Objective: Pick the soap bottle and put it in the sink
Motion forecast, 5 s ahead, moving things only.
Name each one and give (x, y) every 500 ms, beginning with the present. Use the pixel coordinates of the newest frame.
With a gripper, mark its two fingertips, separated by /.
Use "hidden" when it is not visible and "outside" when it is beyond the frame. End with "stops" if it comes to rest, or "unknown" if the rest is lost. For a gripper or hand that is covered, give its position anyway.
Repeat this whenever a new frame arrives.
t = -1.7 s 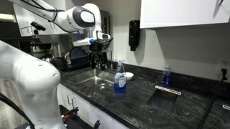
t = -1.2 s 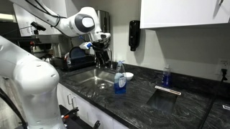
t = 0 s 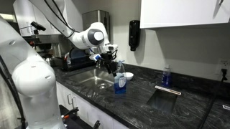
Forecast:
blue dish soap bottle: (120, 79) (120, 79) (120, 79) (120, 79) (120, 79) (121, 79) (121, 79) (119, 77) (114, 74) (109, 70) (109, 70)
gripper: (116, 75)/(110, 73) (116, 75)/(110, 73) (117, 77)/(111, 75) (117, 76)/(112, 74) (118, 70)/(112, 68) (121, 69)/(116, 68) (123, 72)/(120, 71) (123, 71)/(120, 70) (116, 68)/(113, 67) (111, 64)/(108, 64) (110, 64)/(106, 63)

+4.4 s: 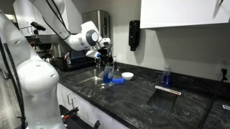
blue dish soap bottle: (109, 71) (109, 70) (109, 70) (111, 71) (113, 72) (117, 72) (119, 72) (117, 71) (112, 69) (108, 68) (101, 68)
gripper: (112, 65)/(108, 64) (110, 64)/(106, 63) (112, 65)/(108, 64) (114, 67)/(111, 66) (114, 67)/(111, 66) (121, 65)/(119, 65) (121, 64)/(120, 65) (119, 63)/(117, 63) (116, 60)/(114, 61) (111, 59)/(107, 60) (105, 61)/(101, 62)

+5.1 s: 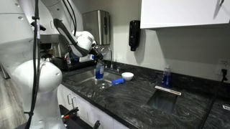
blue dish soap bottle: (100, 68) (96, 67) (95, 68) (93, 71) (91, 73) (90, 76) (90, 78) (90, 80) stops
gripper: (103, 61)/(99, 62) (98, 61)/(94, 62) (98, 61)/(94, 62) (95, 62)/(91, 63) (92, 67)/(88, 69) (91, 69)/(87, 71) (91, 70)/(87, 71) (91, 71)/(87, 73) (90, 70)/(84, 72) stops

